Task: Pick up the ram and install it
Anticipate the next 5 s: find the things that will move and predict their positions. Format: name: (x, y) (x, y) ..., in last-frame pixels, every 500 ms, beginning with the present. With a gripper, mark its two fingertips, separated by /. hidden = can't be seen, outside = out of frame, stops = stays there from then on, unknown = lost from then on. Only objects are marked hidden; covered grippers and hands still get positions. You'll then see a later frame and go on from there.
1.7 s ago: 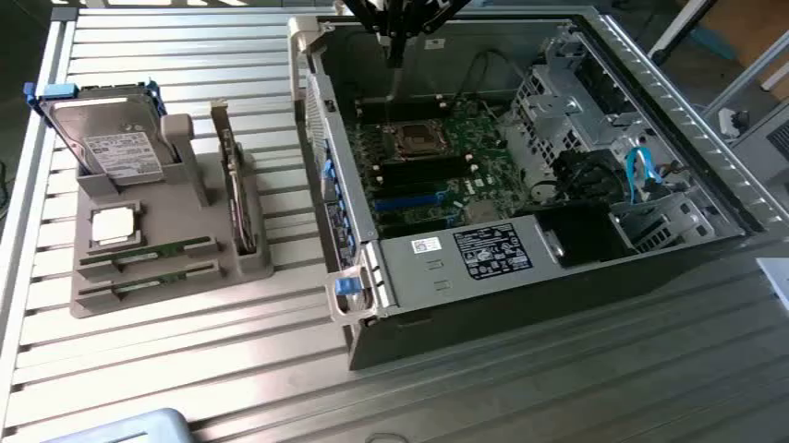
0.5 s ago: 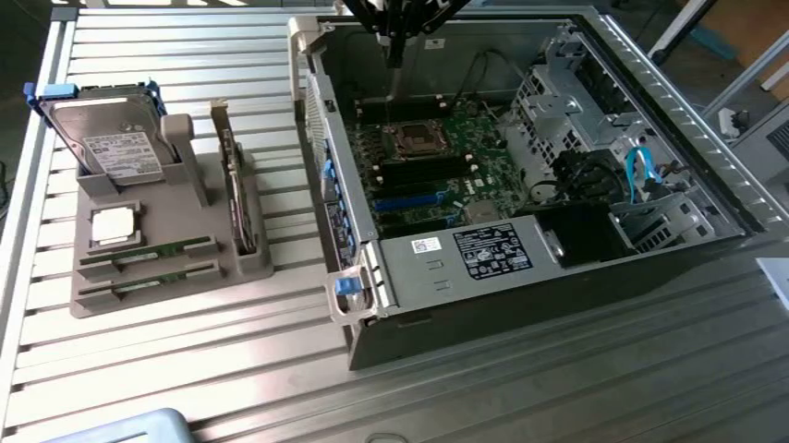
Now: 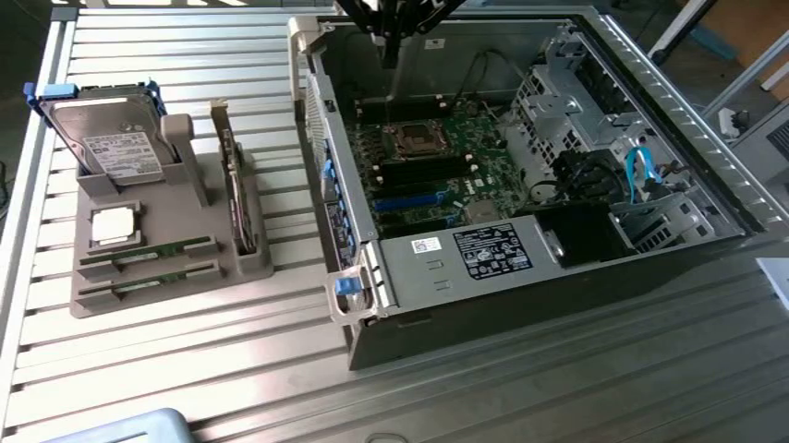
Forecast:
black robot gripper: (386, 66)/(392, 66) (373, 67)/(378, 67) (360, 68)/(365, 68) (348, 70)/(353, 70) (329, 71)/(335, 71) (311, 72)/(316, 72) (292, 74)/(297, 74) (274, 76)/(279, 76) (251, 77)/(257, 77) (226, 79)/(232, 79) (204, 80)/(210, 80)

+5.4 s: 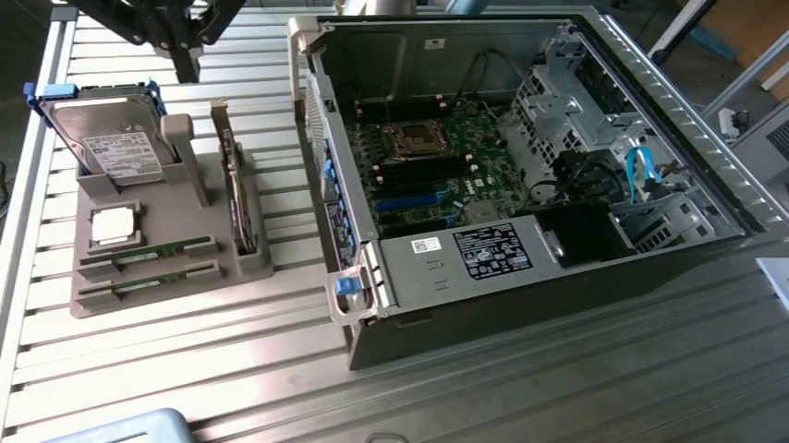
black robot gripper: (186, 81)/(192, 81) (153, 84)/(159, 84) (130, 86)/(136, 86) (117, 88)/(123, 88) (108, 88)/(114, 88) (104, 91)/(110, 91) (104, 97)/(110, 97) (103, 105)/(109, 105) (101, 114)/(107, 114) (101, 120)/(107, 120) (100, 124)/(106, 124)

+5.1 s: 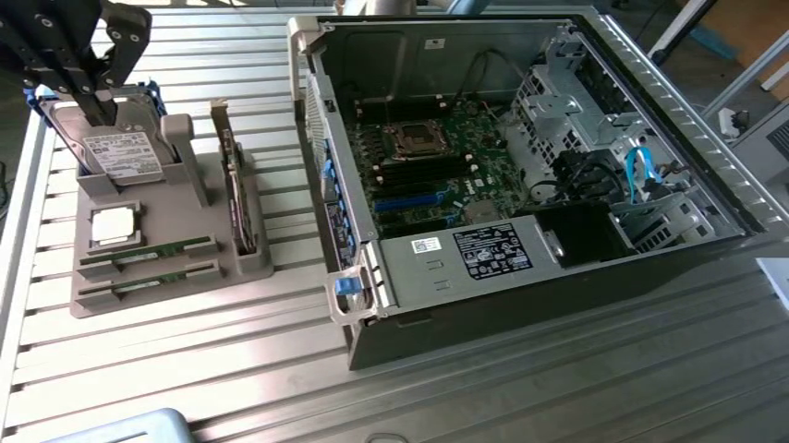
black robot gripper: (100, 124)/(106, 124) (100, 124)/(106, 124) (100, 124)/(106, 124) (100, 124)/(106, 124) (100, 128)/(106, 128) (99, 134)/(105, 134) (99, 139)/(105, 139) (99, 143)/(105, 143) stops

